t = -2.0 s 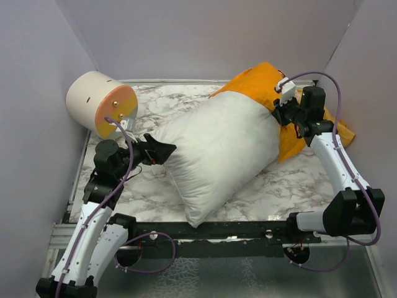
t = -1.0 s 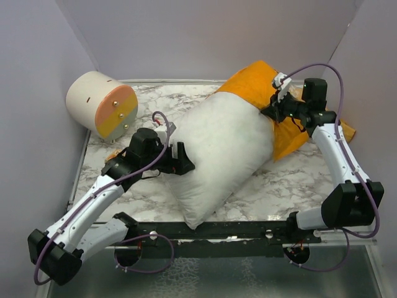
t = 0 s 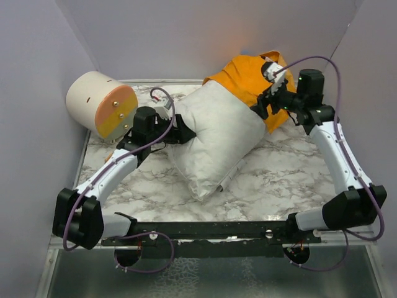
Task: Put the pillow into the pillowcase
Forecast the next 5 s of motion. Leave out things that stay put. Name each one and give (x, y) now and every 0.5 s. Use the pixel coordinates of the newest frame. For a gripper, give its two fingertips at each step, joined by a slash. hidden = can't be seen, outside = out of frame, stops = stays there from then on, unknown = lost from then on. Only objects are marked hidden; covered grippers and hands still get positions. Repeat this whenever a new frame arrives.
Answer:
white pillow: (221, 129) (219, 129) (219, 129) (219, 124) (220, 122) (220, 125) (218, 125) (217, 122) (215, 112) (217, 107) (219, 113)
orange pillowcase: (254, 86) (255, 84) (256, 84) (257, 83) (264, 86) (273, 93) (270, 94) (270, 94) (269, 93) (272, 87) (272, 80)
robot's left gripper: (184, 132)/(195, 134) (173, 137)/(188, 141) (177, 164)/(190, 162) (185, 154)/(192, 152) (191, 145)/(198, 144) (171, 138)/(188, 141) (195, 136)/(210, 151) (221, 146)/(230, 168) (212, 139)/(212, 140) (209, 118)/(210, 118) (212, 105)/(212, 105)
robot's right gripper: (250, 107)/(261, 93) (260, 128)/(276, 112) (265, 122)/(277, 112) (261, 115)/(262, 114) (236, 110)/(236, 109) (239, 127)/(240, 125) (248, 130)/(252, 118) (261, 132)/(266, 118) (264, 130)/(270, 117) (273, 126)/(282, 116) (284, 117)/(297, 110)

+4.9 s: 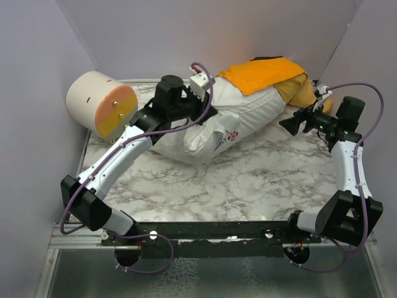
white pillow: (220, 114) (214, 108) (212, 107) (212, 106) (208, 112) (205, 118) (203, 122) (202, 123) (198, 124) (200, 124) (203, 123)
orange pillowcase: (275, 82) (261, 69) (254, 66) (255, 66) (258, 77) (261, 90) (263, 97) (264, 97) (265, 99) (270, 105) (275, 112)
robot's left gripper: (217, 110)/(217, 110) (184, 98)/(184, 98) (176, 98)/(176, 98) (176, 98)/(176, 98) (171, 96)/(171, 96) (169, 98)/(169, 98) (145, 78)/(160, 79) (226, 91)/(237, 109) (236, 99)/(236, 99) (241, 101)/(241, 102) (221, 79)/(226, 83)
robot's right gripper: (280, 121)/(294, 113) (286, 105)/(293, 102) (263, 94)/(272, 89) (264, 85)/(271, 83) (254, 88)/(255, 87) (250, 96)/(250, 96) (254, 104)/(254, 103) (255, 108)/(255, 107) (248, 94)/(248, 93) (241, 106)/(242, 106) (246, 113)/(246, 112)

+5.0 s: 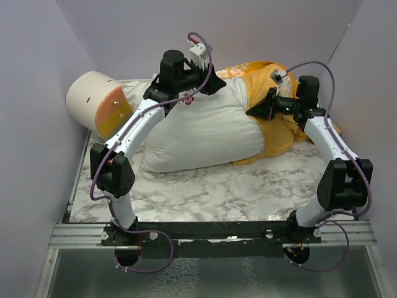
white pillow: (203, 123) (203, 121) (205, 120) (206, 121) (207, 118) (209, 115) (211, 113) (212, 110) (212, 108) (212, 106) (211, 104)
orange pillowcase: (275, 112) (275, 115) (275, 127) (276, 131) (274, 127) (274, 120) (277, 109) (279, 103) stops
robot's left gripper: (221, 80)/(227, 84) (248, 100)/(248, 100) (254, 90)/(254, 90) (199, 84)/(212, 88) (145, 124)/(162, 123) (195, 136)/(198, 137) (177, 134)/(191, 138) (205, 125)/(218, 139) (231, 114)/(236, 136) (234, 118)/(234, 118) (235, 106)/(235, 107)
robot's right gripper: (246, 112)/(246, 112) (248, 98)/(248, 98) (240, 95)/(240, 95) (250, 99)/(250, 98) (247, 88)/(248, 88) (229, 84)/(230, 84) (248, 88)/(256, 79) (267, 118)/(279, 110) (271, 119)/(281, 115) (270, 117)/(272, 116) (245, 107)/(245, 106)

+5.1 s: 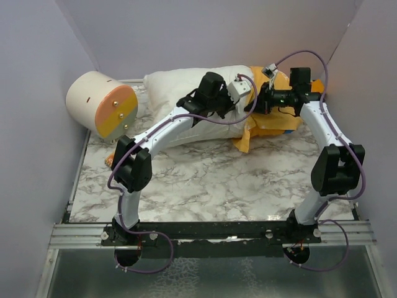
white pillow: (211, 104) (214, 114) (213, 121) (213, 125) (217, 124) (219, 122) (221, 122) (235, 121) (239, 125) (233, 124) (230, 123)
orange pillowcase: (277, 106) (277, 99) (277, 111) (279, 119) (281, 114) (284, 110) (287, 109) (294, 114) (295, 122) (289, 120) (288, 117)
robot's left gripper: (236, 108)/(236, 108) (243, 100)/(243, 100) (237, 112)/(237, 112) (240, 117)/(240, 117) (244, 114)/(244, 114) (248, 110)/(248, 110) (253, 110)/(253, 110) (257, 94)/(257, 94) (256, 92)/(256, 92) (223, 80)/(233, 82) (159, 90)/(179, 107)
robot's right gripper: (243, 109)/(244, 108) (254, 92)/(254, 91) (243, 122)/(244, 120) (249, 146)/(254, 129) (256, 149)/(266, 140) (254, 143)/(260, 146) (259, 134)/(262, 136) (255, 108)/(256, 107) (245, 86)/(245, 86) (236, 90)/(236, 90) (236, 92)/(236, 91)

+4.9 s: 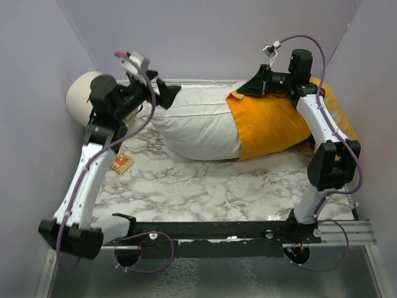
white pillow: (230, 124) (231, 121) (233, 119) (231, 118) (223, 117) (215, 117) (211, 125) (217, 156) (219, 151) (215, 139) (212, 135)
orange pillowcase: (289, 120) (285, 102) (280, 84) (272, 73) (258, 71) (245, 70) (240, 74) (272, 122) (280, 137) (277, 130) (273, 125)
robot's left gripper: (160, 73)/(180, 86) (176, 98)/(188, 120) (206, 109)/(207, 110) (219, 125)/(219, 125) (202, 121)/(202, 121) (200, 122)/(200, 122) (199, 120)/(199, 120) (197, 118)/(197, 119) (199, 112)/(199, 112) (165, 87)/(181, 91) (153, 133)/(169, 136)
robot's right gripper: (236, 91)/(236, 91) (236, 96)/(236, 95) (234, 74)/(234, 74) (215, 93)/(216, 92) (230, 100)/(236, 78) (241, 115)/(255, 99) (244, 95)/(245, 94) (209, 109)/(209, 108) (219, 109)/(219, 108) (218, 114)/(224, 100) (235, 132)/(244, 111)

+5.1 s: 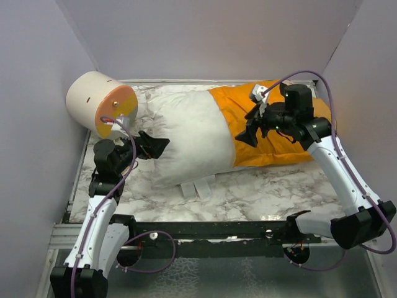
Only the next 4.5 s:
white pillow: (212, 135) (212, 135) (215, 131) (225, 128) (225, 127) (226, 126) (234, 120) (230, 122) stops
orange pillowcase: (273, 124) (273, 124) (273, 119) (279, 110) (278, 108) (277, 105) (267, 95) (270, 102) stops
robot's left gripper: (153, 137)/(168, 138) (161, 148)/(173, 145) (179, 144)/(187, 142) (186, 145)/(198, 145) (179, 153)/(193, 153) (191, 152)/(199, 151) (211, 145)/(213, 145) (199, 151)/(209, 152) (188, 150)/(198, 153) (230, 149)/(247, 156)
robot's right gripper: (235, 137)/(245, 117) (242, 131)/(243, 129) (225, 119)/(226, 118) (235, 134)/(241, 120) (249, 139)/(260, 127) (251, 131)/(251, 131) (219, 114)/(219, 113) (239, 141)/(242, 130) (270, 141)/(273, 129) (271, 134)/(279, 121)

